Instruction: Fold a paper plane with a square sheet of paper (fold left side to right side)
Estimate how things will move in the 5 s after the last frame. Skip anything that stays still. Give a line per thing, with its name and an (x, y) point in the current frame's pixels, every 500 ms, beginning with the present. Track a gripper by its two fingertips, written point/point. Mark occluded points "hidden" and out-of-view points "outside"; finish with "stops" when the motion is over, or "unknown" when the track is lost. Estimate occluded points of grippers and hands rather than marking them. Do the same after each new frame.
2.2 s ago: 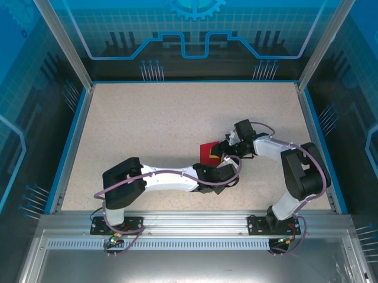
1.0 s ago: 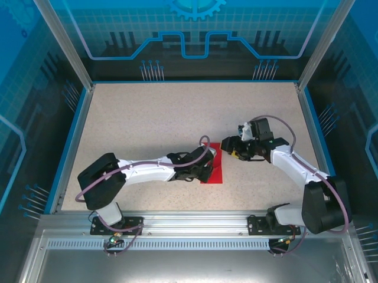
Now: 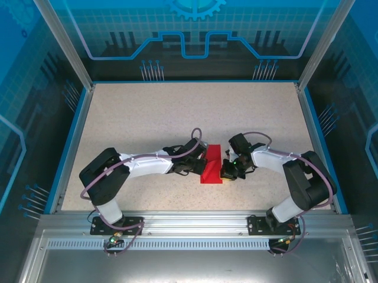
robot's left gripper: (202, 166)/(202, 166) (202, 166)/(202, 166) (202, 165)/(202, 165) (202, 164)/(202, 164) (202, 165)/(202, 165) (203, 165)/(203, 165) (203, 165)/(203, 165) (203, 165)/(203, 165) (203, 165)/(203, 165) (203, 165)/(203, 165) (201, 158)/(207, 160)
robot's right gripper: (222, 178)/(222, 178) (222, 178)/(222, 178) (222, 178)/(222, 178) (222, 178)/(223, 178) (222, 178)/(222, 178) (214, 164)/(215, 165) (210, 163)/(211, 163) (210, 165)/(211, 166) (212, 168)/(213, 168) stops

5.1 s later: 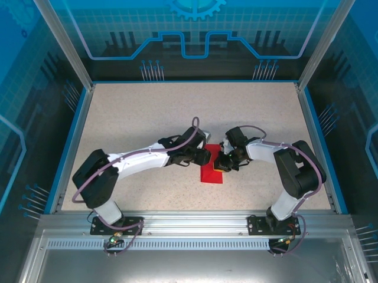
robot's left gripper: (202, 156)/(207, 157) (211, 171)/(214, 172) (207, 176)/(211, 176) (205, 178)/(208, 178) (203, 179)/(206, 180) (201, 177)/(204, 177) (202, 180)/(205, 181) stops
robot's right gripper: (215, 169)/(215, 169) (215, 169)/(215, 169) (215, 169)/(216, 169) (215, 169)/(216, 169) (215, 169)/(216, 169) (215, 169)/(216, 169) (215, 169)/(216, 169) (212, 167)/(212, 167) (207, 173)/(207, 173) (209, 174)/(209, 174) (214, 172)/(214, 172)

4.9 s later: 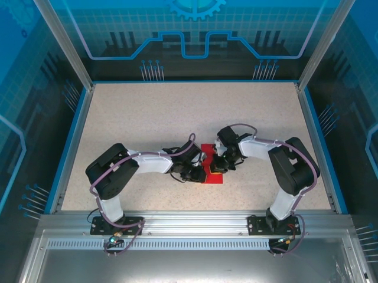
robot's left gripper: (201, 181)/(203, 181) (201, 181)/(203, 181) (202, 181)/(203, 181) (202, 181)/(204, 181) (202, 181)/(204, 181) (202, 181)/(204, 181) (202, 180)/(204, 180) (210, 175)/(212, 175) (209, 177)/(211, 177) (203, 183)/(205, 183) (192, 183)/(196, 183)
robot's right gripper: (212, 173)/(213, 173) (219, 169)/(219, 169) (225, 165)/(225, 165) (217, 167)/(218, 167) (222, 166)/(222, 166) (218, 163)/(218, 163) (217, 169)/(217, 169) (217, 169)/(217, 169) (217, 169)/(217, 169) (217, 169)/(217, 169) (214, 165)/(218, 165)

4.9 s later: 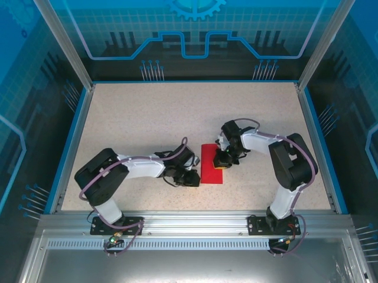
red folded paper: (211, 164) (211, 164) (211, 164) (211, 164) (211, 163) (216, 138) (208, 114) (205, 120) (200, 136) (186, 160) (189, 167)
robot's left gripper: (196, 185)/(198, 185) (194, 165)/(202, 164) (203, 165)/(207, 164) (202, 166)/(203, 166) (200, 165)/(203, 165) (182, 139)/(194, 135) (193, 124)/(199, 121) (198, 123)/(199, 122) (195, 146)/(195, 146) (185, 162)/(185, 162) (194, 173)/(197, 174)
robot's right gripper: (215, 168)/(217, 168) (220, 156)/(231, 158) (221, 158)/(232, 160) (215, 160)/(224, 163) (212, 163)/(214, 164) (219, 138)/(219, 138) (213, 112)/(213, 112) (208, 115)/(209, 116) (232, 134)/(250, 138) (244, 144)/(265, 147) (246, 148)/(267, 152)

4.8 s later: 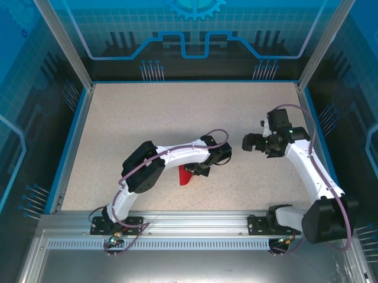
red folded paper: (187, 167) (193, 167) (194, 167) (194, 167) (194, 167) (194, 167) (196, 167) (197, 166) stops
robot's left gripper: (190, 171)/(191, 171) (196, 173)/(205, 176) (189, 160)/(202, 159) (177, 170)/(189, 166) (179, 173)/(191, 168) (184, 173)/(191, 170) (187, 173)/(188, 173) (190, 172)/(190, 172) (192, 172)/(192, 172) (193, 172)/(193, 172) (185, 174)/(190, 170)
robot's right gripper: (246, 146)/(267, 150) (243, 148)/(263, 153) (224, 152)/(237, 155) (195, 150)/(203, 150) (195, 152)/(202, 153) (195, 152)/(202, 153) (195, 151)/(204, 151) (205, 158)/(218, 152) (199, 193)/(208, 179) (194, 184)/(197, 178) (197, 181)/(197, 181)

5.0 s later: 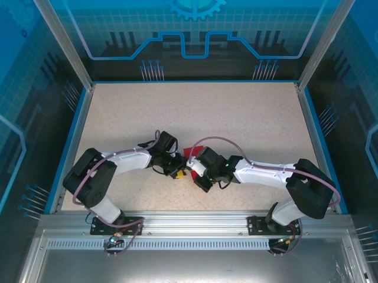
robot's left gripper: (185, 174)/(191, 170) (192, 158)/(194, 157) (197, 163)/(198, 163) stops
robot's right gripper: (197, 181)/(197, 181) (197, 183)/(197, 183) (198, 179)/(198, 179) (205, 174)/(205, 174) (205, 171)/(205, 171) stops

